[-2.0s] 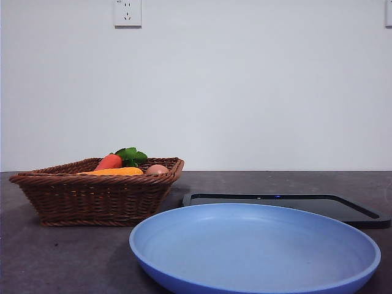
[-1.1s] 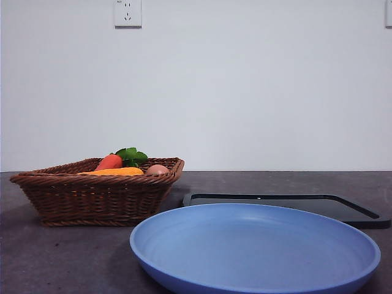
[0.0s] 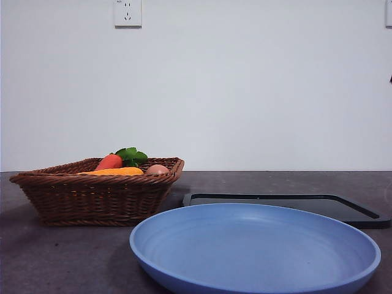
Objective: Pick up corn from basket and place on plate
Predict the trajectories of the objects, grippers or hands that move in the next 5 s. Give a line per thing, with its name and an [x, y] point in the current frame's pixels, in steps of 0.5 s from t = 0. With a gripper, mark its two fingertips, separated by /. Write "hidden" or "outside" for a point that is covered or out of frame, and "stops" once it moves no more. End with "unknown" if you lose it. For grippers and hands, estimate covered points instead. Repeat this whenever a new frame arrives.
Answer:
blue plate: [255, 252] [255, 252] [255, 252] [258, 232] [267, 144] [282, 100] [286, 91] [285, 97] [237, 122] [222, 128] [222, 128]
orange-yellow corn cob: [108, 178] [108, 178] [108, 178] [108, 178] [108, 178] [108, 178] [108, 178] [103, 151] [156, 76] [200, 95] [229, 113]
left gripper: outside outside outside outside [56, 110]/[89, 103] [92, 156]/[121, 159] [106, 180]/[130, 185] [109, 151]/[132, 159] [158, 75]/[191, 73] [199, 95]/[238, 95] [211, 113]/[262, 104]
right gripper: outside [331, 176]/[363, 191] [310, 229]/[336, 231] [318, 216]/[327, 217] [326, 129]/[335, 132] [346, 89]/[354, 95] [349, 81]/[358, 87] [348, 86]/[356, 92] [301, 120]/[308, 125] [286, 129]/[293, 133] [286, 129]/[293, 133]

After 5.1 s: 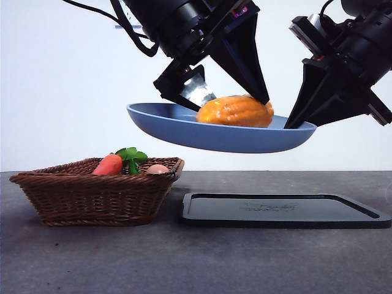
blue plate: [222, 127] [231, 131] [263, 152] [270, 189] [271, 197] stops
orange-yellow corn cob: [235, 114] [263, 120] [286, 144] [290, 181] [290, 190] stops
left gripper: [212, 115]/[266, 103] [228, 59]/[267, 26] outside outside outside outside outside outside outside outside outside
right gripper: [286, 129]/[293, 133] [295, 132]/[302, 136] [322, 148]/[328, 152] [325, 183]/[332, 189] [320, 190]/[336, 205] [344, 104]/[363, 117] outside outside outside outside outside

